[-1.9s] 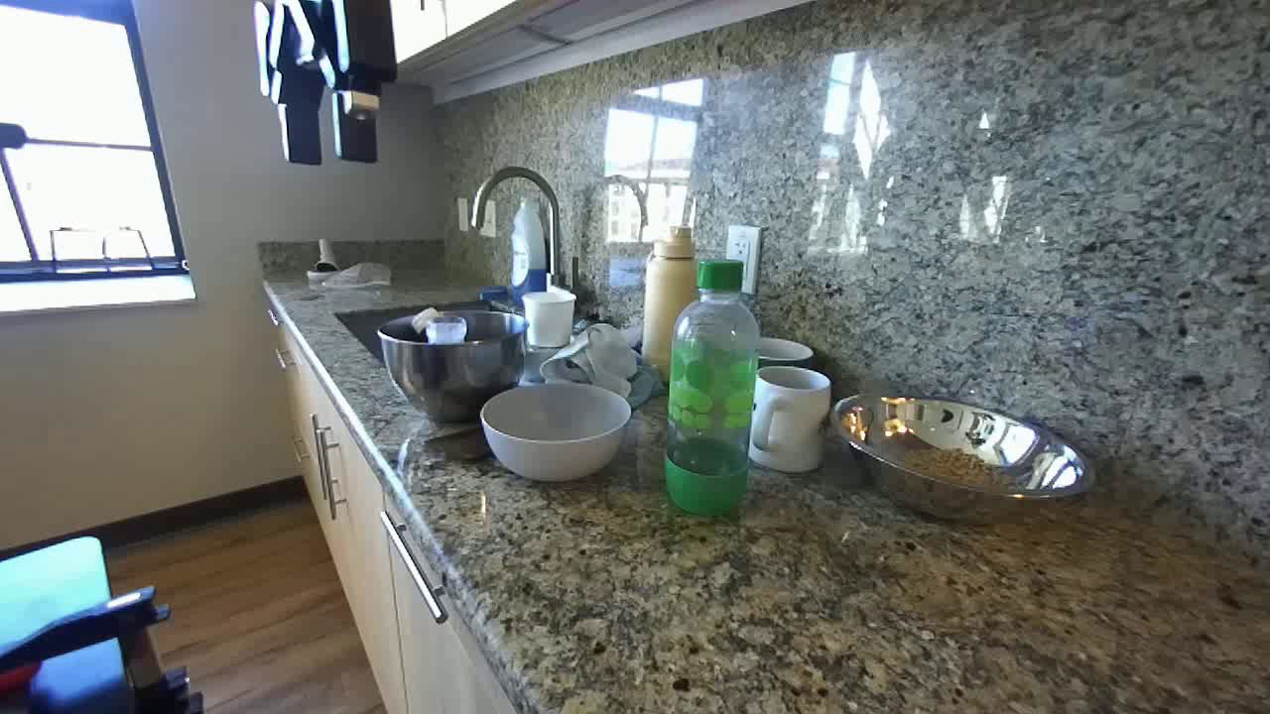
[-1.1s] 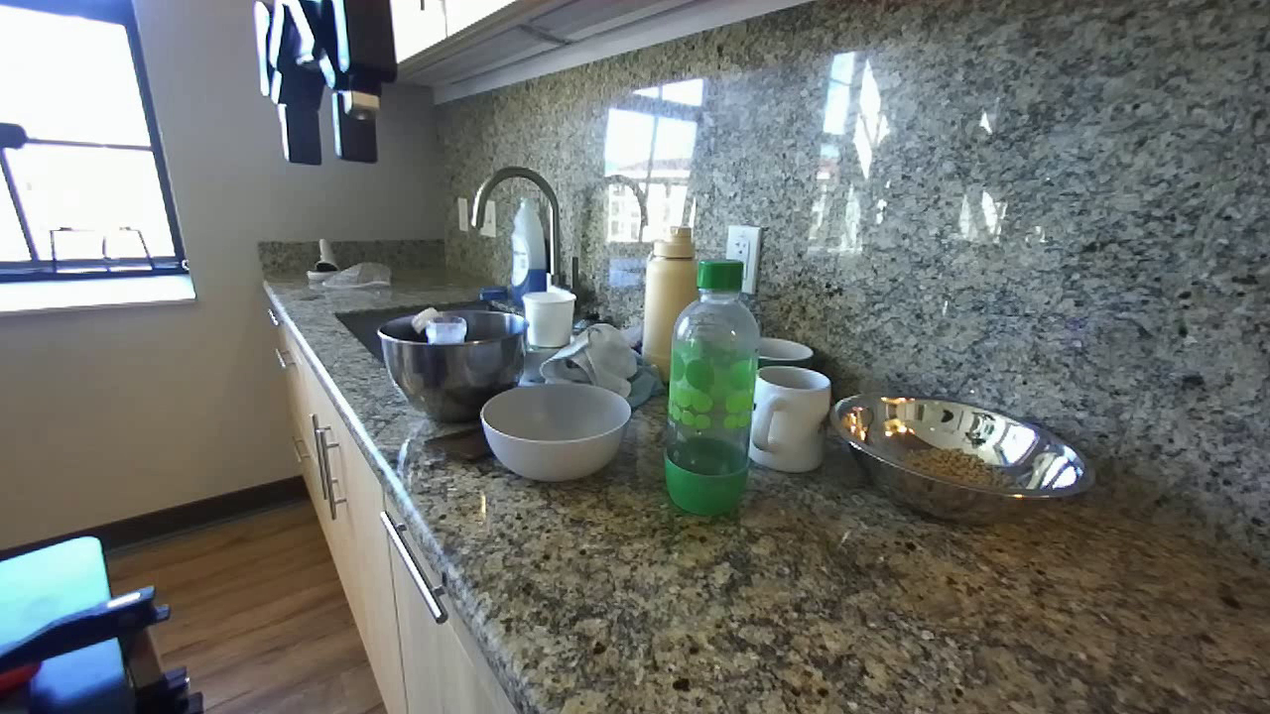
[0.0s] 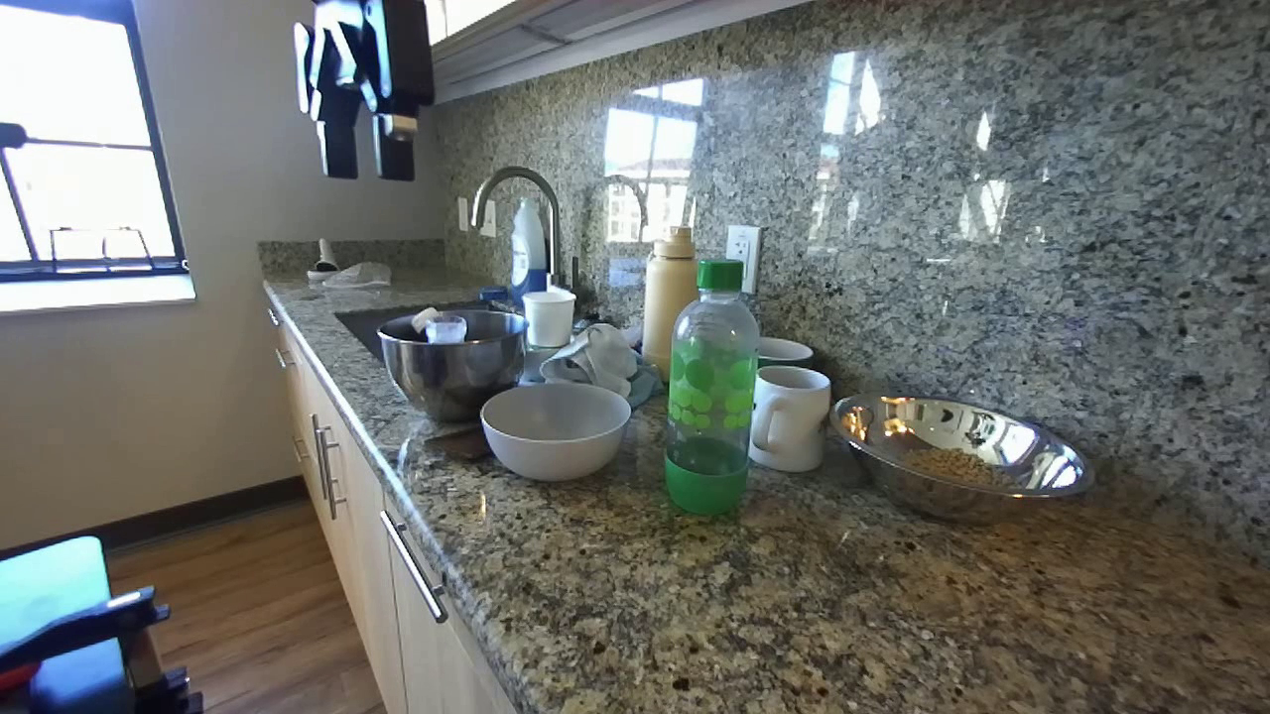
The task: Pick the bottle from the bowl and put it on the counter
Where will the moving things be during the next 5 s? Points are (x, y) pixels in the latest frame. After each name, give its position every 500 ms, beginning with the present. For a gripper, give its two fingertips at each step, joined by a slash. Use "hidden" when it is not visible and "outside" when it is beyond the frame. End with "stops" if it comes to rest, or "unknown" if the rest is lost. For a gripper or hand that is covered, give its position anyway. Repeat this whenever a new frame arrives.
gripper: (401, 178)/(347, 176) (483, 204)/(425, 201) (504, 239)/(449, 233) (511, 260)/(459, 252) (495, 278)/(445, 266) (466, 293)/(418, 276) (446, 312)/(403, 294) (445, 322)/(404, 304) (449, 322)/(410, 303) (457, 315)/(419, 297) (461, 319)/(426, 303)

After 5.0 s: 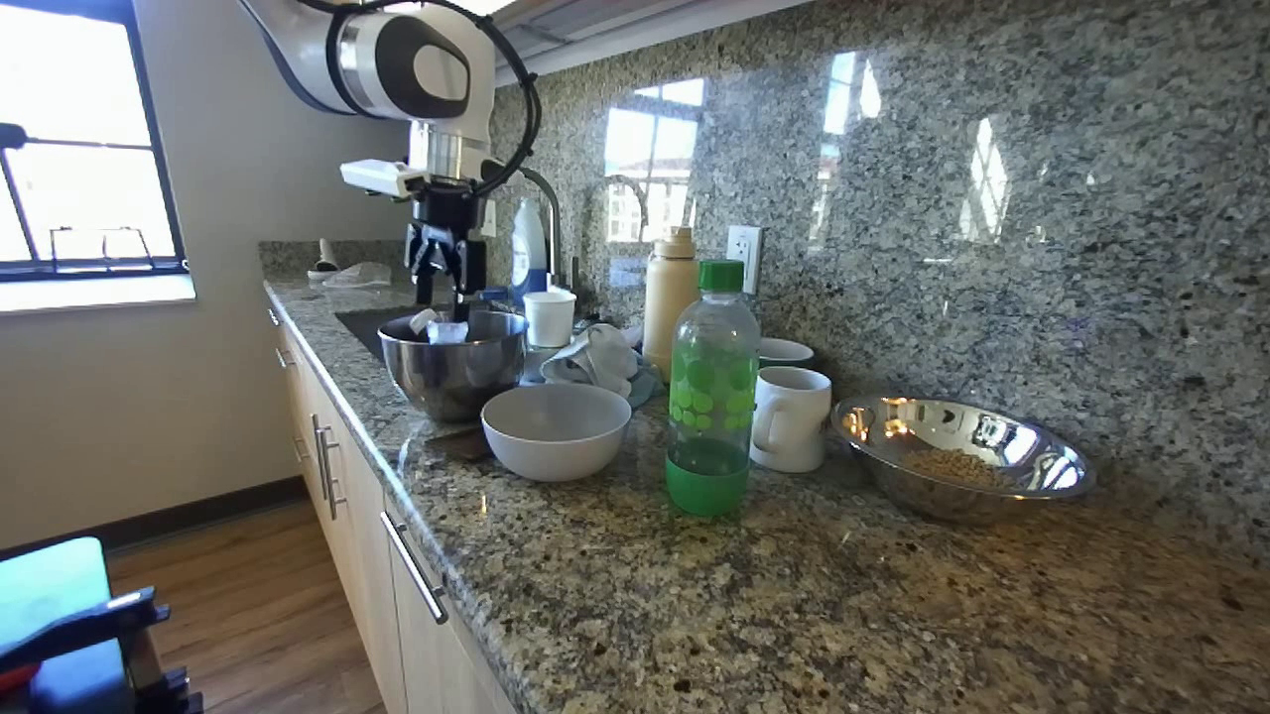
small clear bottle with red label: (448, 363) (448, 363) (448, 363) (448, 363) (447, 363) (445, 363) (450, 358) (483, 319) (534, 266) (572, 251) (590, 283)
gripper: (461, 319)/(426, 303) (463, 326)/(429, 309) (465, 331)/(430, 315) (470, 331)/(435, 315) (468, 342)/(434, 325) (458, 346)/(438, 335) (463, 343)/(443, 332) (493, 299)/(473, 290) (542, 235)/(522, 228) (584, 213)/(565, 209) (595, 258)/(579, 254)

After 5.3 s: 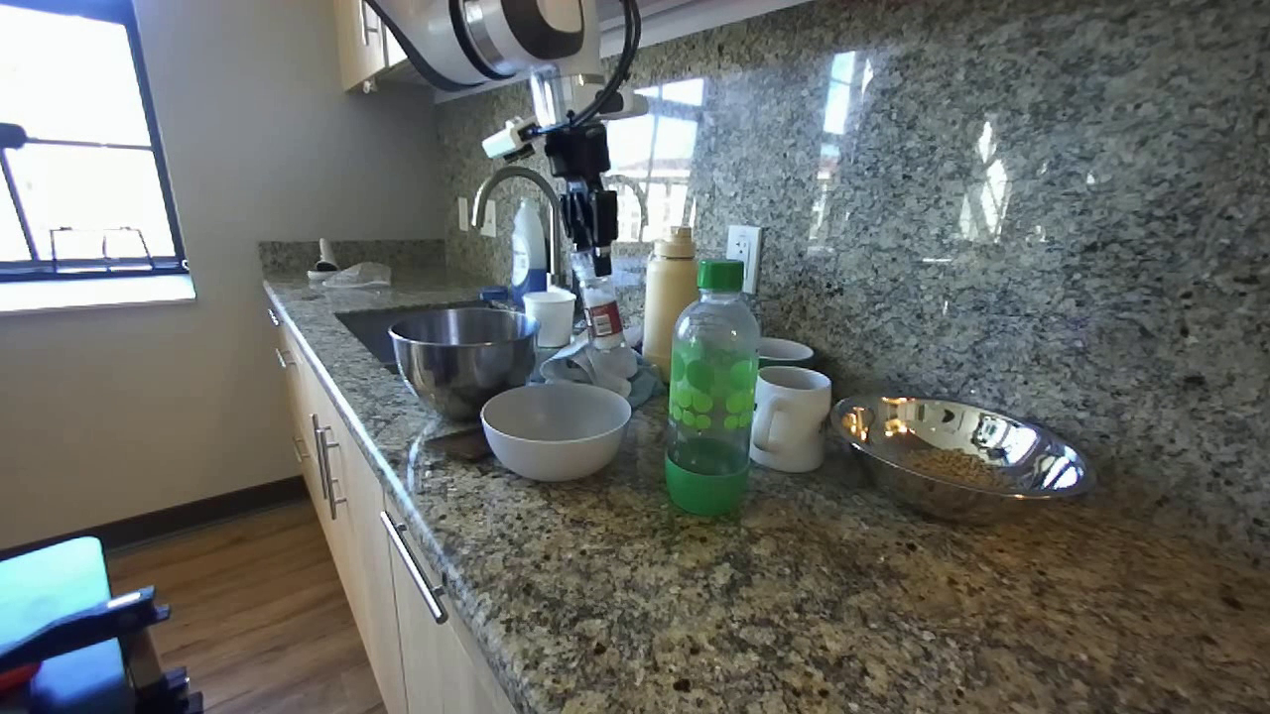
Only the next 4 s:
small clear bottle with red label: (599, 301) (623, 317) (647, 333) (643, 348) (636, 358) (635, 367) stops
gripper: (605, 273)/(590, 269) (638, 285)/(623, 281) (656, 309)/(642, 302) (653, 326)/(640, 316) (645, 336)/(633, 326) (642, 341)/(631, 329) (647, 334)/(628, 315) (636, 323)/(611, 305) (617, 320)/(574, 300)

